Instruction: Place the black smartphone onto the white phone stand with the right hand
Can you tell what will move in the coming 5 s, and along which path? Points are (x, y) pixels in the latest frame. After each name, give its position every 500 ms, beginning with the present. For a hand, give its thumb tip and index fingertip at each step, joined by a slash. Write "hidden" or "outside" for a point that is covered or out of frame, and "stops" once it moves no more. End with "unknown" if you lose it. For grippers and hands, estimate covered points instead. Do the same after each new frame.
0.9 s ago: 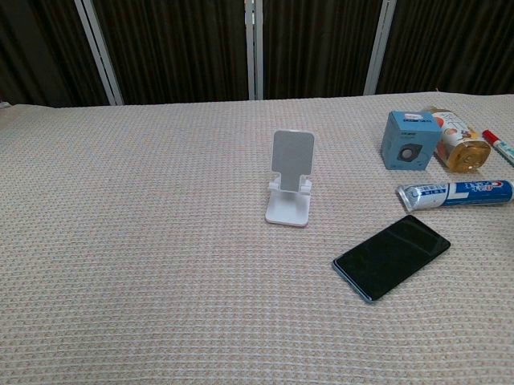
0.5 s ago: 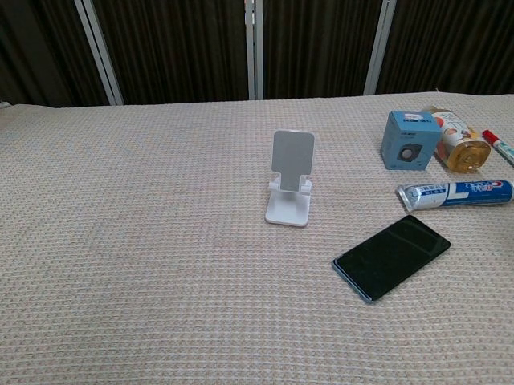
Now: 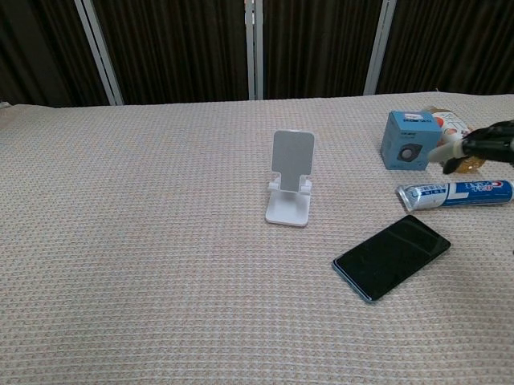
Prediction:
black smartphone: (391, 257) (391, 257) (391, 257) (392, 258) (390, 235) (361, 136) (298, 104) (293, 120) (300, 122) (301, 132) (299, 136)
right robot hand: (512, 252)/(430, 156) (459, 265)/(380, 197) (422, 274)/(349, 227) (417, 276)/(351, 237) (413, 255)/(351, 215) (385, 158)/(315, 128) (323, 135)/(251, 128) (316, 152)/(250, 153) (323, 154)/(260, 155) (323, 163)/(262, 166) (326, 165)/(255, 162)

